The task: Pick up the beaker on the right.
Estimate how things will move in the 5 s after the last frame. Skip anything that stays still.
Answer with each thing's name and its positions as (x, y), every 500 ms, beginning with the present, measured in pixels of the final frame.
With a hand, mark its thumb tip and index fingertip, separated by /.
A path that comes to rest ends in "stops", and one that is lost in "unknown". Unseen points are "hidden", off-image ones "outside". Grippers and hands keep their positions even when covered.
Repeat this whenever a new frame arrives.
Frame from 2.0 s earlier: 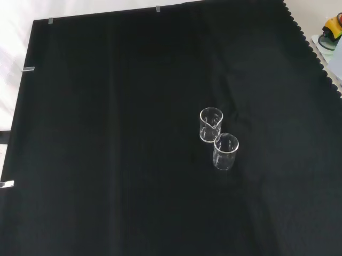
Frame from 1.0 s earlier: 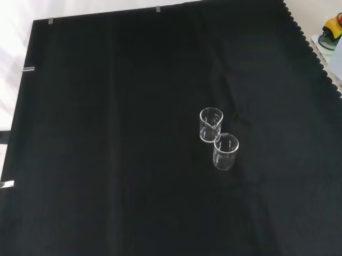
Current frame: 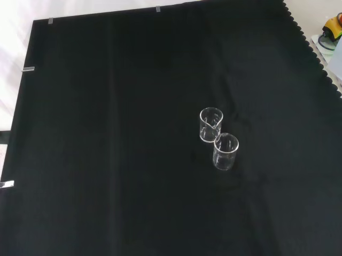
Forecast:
five-fingered robot hand: outside outside outside (232, 41)/(199, 38) (231, 56)/(196, 52) (230, 71)/(192, 66) (230, 79)/(192, 75) (230, 86)/(192, 84) (229, 92)/(191, 92) (227, 95)/(189, 95) (227, 99)/(190, 100)

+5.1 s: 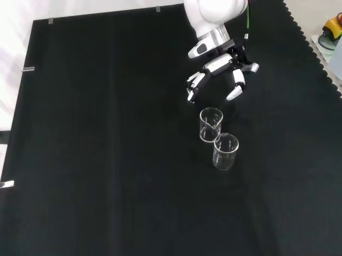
five-fingered robot hand: (227, 100)/(190, 101) (228, 103)/(191, 106) (229, 105)/(191, 107) (229, 107)/(191, 109) (229, 109)/(191, 112) (231, 111)/(192, 114) (231, 113)/(192, 117) (230, 115)/(192, 120) (230, 117)/(192, 122) (229, 118)/(192, 124) (229, 120)/(192, 126)

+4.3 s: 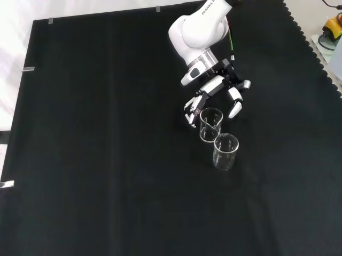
five-fingered robot hand: (229, 118)/(192, 124) (229, 119)/(192, 125) (228, 121)/(192, 127) (228, 122)/(193, 129) (228, 122)/(192, 128) (227, 123)/(192, 128) (227, 124)/(192, 130) (226, 124)/(198, 130) (226, 125)/(202, 130) stops

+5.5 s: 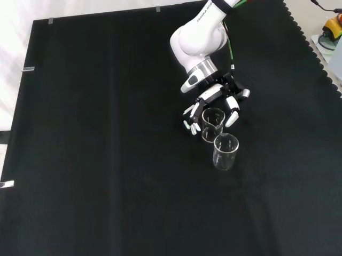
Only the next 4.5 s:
clear glass beaker: (213, 125) (213, 125) (216, 124) (217, 122) (217, 118) (218, 114) (222, 109) (224, 107) (224, 105) (224, 103)
five-fingered robot hand: (226, 126)/(200, 130) (227, 128)/(201, 132) (230, 127)/(204, 132) (232, 125)/(206, 128) (232, 121)/(205, 123) (233, 118)/(206, 119) (238, 113)/(208, 115) (241, 111)/(211, 113) (241, 110)/(211, 112) (240, 108)/(210, 109)

